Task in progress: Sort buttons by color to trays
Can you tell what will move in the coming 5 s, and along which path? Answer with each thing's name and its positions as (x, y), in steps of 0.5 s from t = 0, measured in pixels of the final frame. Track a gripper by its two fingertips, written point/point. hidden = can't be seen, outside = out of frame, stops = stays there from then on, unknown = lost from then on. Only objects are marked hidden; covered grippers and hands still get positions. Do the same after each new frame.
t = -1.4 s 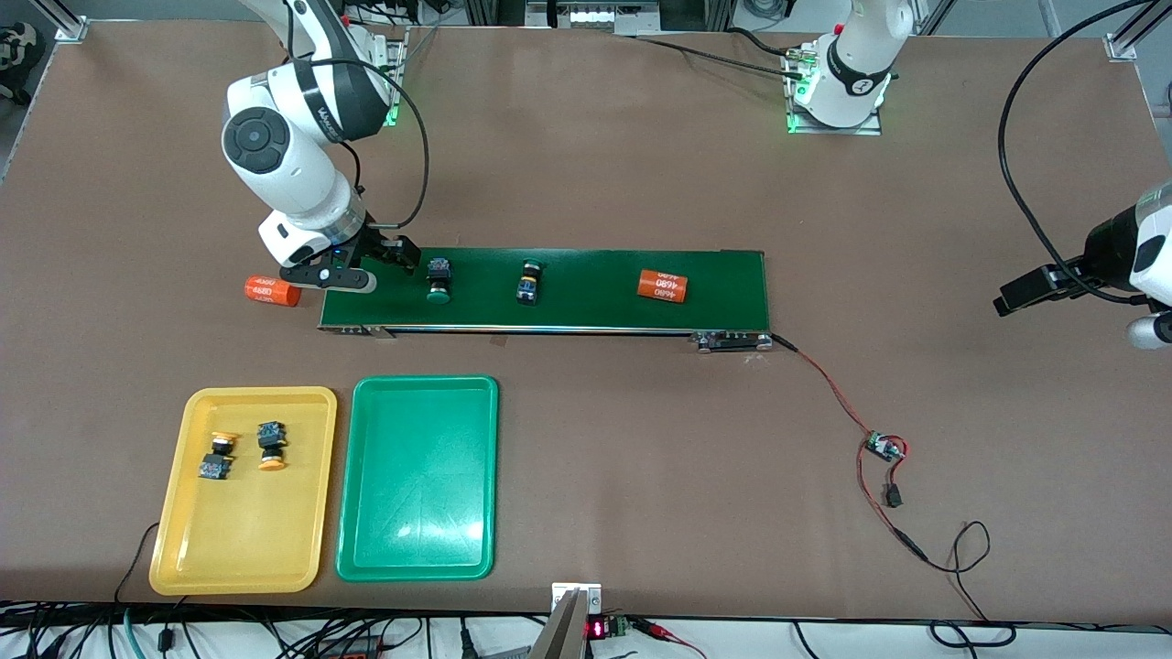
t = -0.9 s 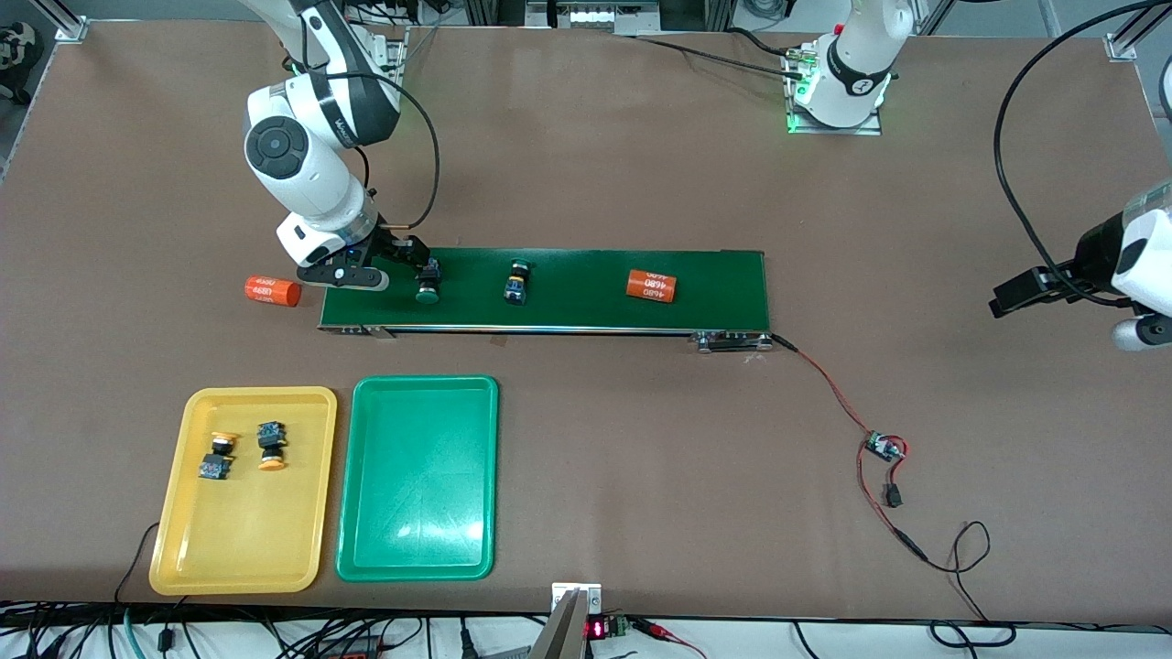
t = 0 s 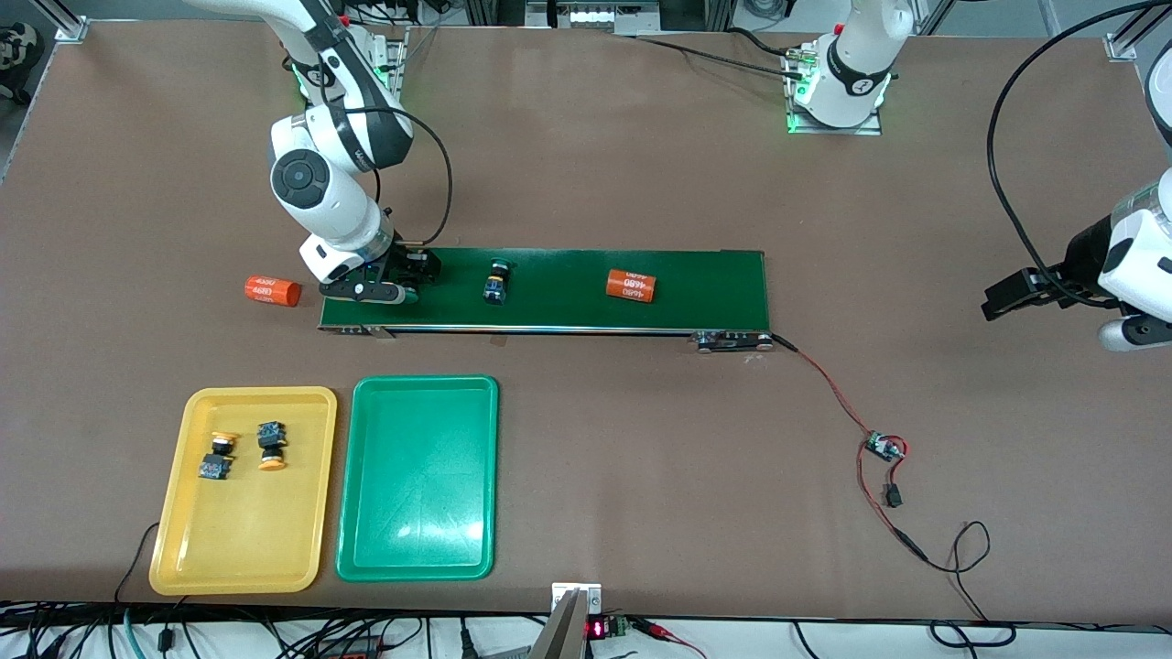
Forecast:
black push button with green cap: (407, 280) (391, 303) (376, 326) (378, 380) (383, 440) (388, 450) stops
black and blue push button: (496, 284) (484, 283) (473, 282) (462, 282) (451, 282) (440, 282) (430, 282) (419, 282) (409, 282) (399, 282) (389, 301)
orange cylinder: (630, 286) (618, 286) (606, 286) (595, 285) (584, 284) (574, 284) (563, 283) (552, 283) (540, 282) (528, 282) (517, 282)
robot's left gripper: (986, 313)/(1054, 303) (998, 293)/(1070, 287) (998, 278)/(1071, 276) (1003, 272)/(1076, 271) (1011, 256)/(1084, 255) (1021, 244)/(1096, 241) (1033, 259)/(1104, 255) (1052, 262)/(1123, 257) (1057, 261)/(1128, 254) (1084, 262)/(1160, 254) (1066, 278)/(1137, 270)
robot's right gripper: (387, 276)/(429, 279) (394, 281)/(413, 282) (371, 316)/(392, 316) (347, 416)/(367, 417) (370, 446)/(391, 447) (352, 444)/(402, 443) (320, 351)/(373, 351) (357, 295)/(405, 302) (372, 285)/(420, 289) (385, 290)/(409, 292) (381, 309)/(398, 310)

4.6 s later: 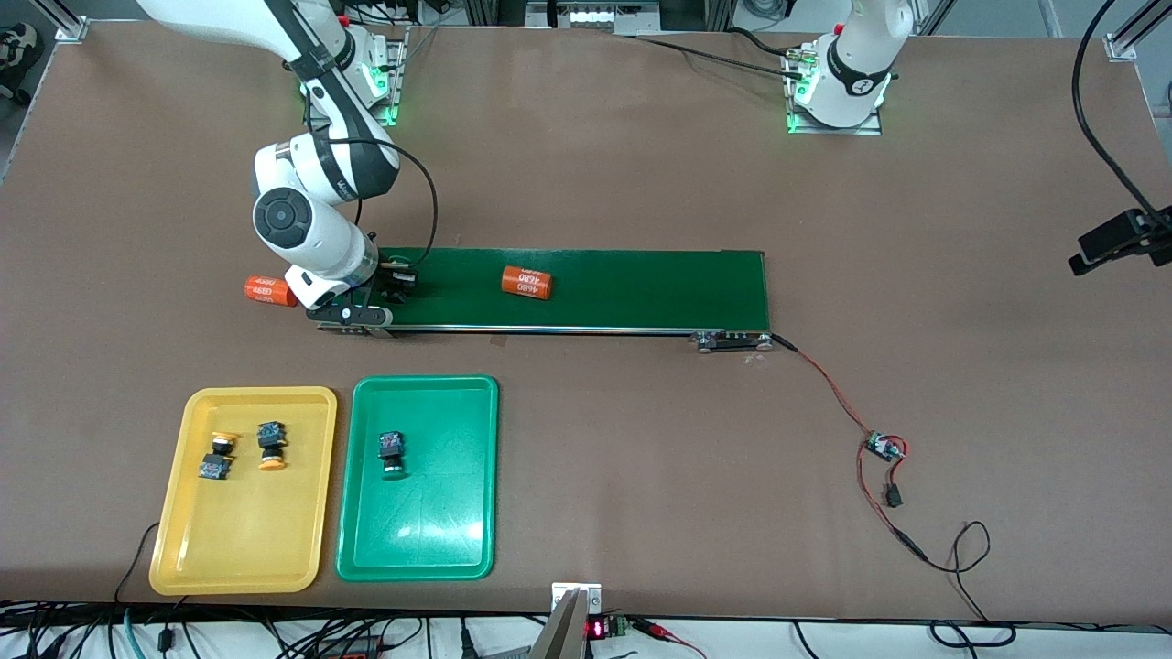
black and blue push button: (397, 282) (387, 313) (399, 398) (420, 443) (431, 458) stops
orange cylinder: (526, 282) (514, 282) (504, 282) (492, 282) (480, 280) (468, 280) (456, 280) (444, 280) (433, 280) (421, 280) (409, 280)
robot's left gripper: (1075, 268)/(1150, 260) (1064, 279)/(1136, 270) (1012, 314)/(1074, 307) (968, 315)/(1030, 312) (845, 283)/(901, 292) (860, 277)/(917, 284) (934, 287)/(999, 291) (985, 295)/(1061, 298) (980, 294)/(1052, 301) (911, 303)/(973, 314) (758, 256)/(821, 284)
robot's right gripper: (387, 291)/(405, 292) (377, 326)/(395, 326) (396, 427)/(414, 426) (415, 469)/(432, 468) (399, 474)/(436, 471) (299, 424)/(357, 423) (134, 323)/(203, 328) (84, 237)/(157, 245) (84, 225)/(157, 235) stops

